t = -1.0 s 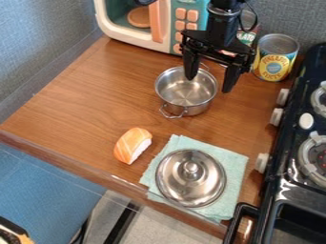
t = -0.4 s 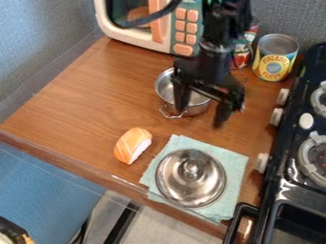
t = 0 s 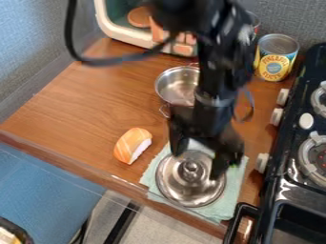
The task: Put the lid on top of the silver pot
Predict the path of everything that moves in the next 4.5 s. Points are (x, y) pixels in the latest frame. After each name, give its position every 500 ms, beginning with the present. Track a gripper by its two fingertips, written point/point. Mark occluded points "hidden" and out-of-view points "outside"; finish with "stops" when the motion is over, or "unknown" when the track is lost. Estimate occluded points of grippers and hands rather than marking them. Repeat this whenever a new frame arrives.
silver pot lid: (191, 178) (190, 178) (190, 178) (189, 178) (194, 156) (206, 102) (203, 90) (195, 87) (188, 85) (185, 84)
black robot gripper: (176, 155)/(213, 179) (176, 161)/(207, 181) (176, 167)/(201, 182) (179, 172)/(195, 181) (186, 153)/(197, 157) (198, 99)/(210, 101) (194, 86)/(210, 89) (186, 84)/(207, 87) (178, 81)/(203, 86) (170, 69)/(201, 78)

